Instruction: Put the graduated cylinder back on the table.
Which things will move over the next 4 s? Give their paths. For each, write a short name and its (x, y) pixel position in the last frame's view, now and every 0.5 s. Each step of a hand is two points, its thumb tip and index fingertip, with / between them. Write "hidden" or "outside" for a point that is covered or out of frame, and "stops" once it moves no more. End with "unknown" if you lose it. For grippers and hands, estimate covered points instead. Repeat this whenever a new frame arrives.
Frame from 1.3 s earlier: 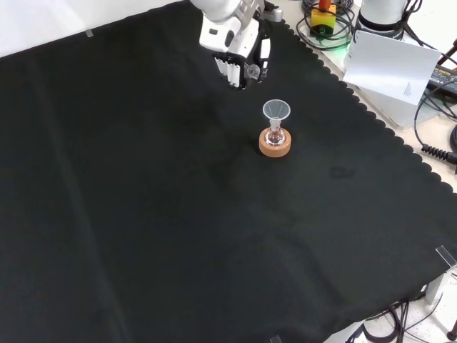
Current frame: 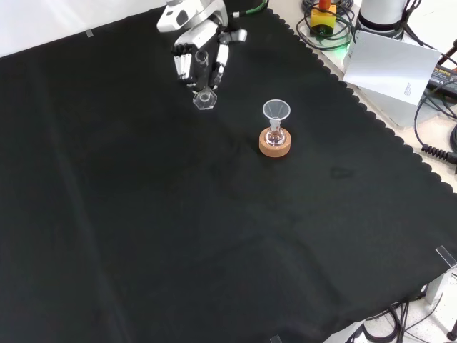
clear graduated cylinder: (204, 81) (193, 94) (187, 104) (185, 109) (184, 109) (182, 109) (180, 109) (177, 110) (176, 110)
white five-fingered robot hand: (213, 87)/(195, 87) (202, 101)/(186, 100) (195, 111)/(180, 110) (194, 115)/(179, 114) (193, 116)/(178, 114) (192, 115)/(176, 115) (190, 114)/(171, 116) (188, 110)/(161, 112) (187, 106)/(153, 107)

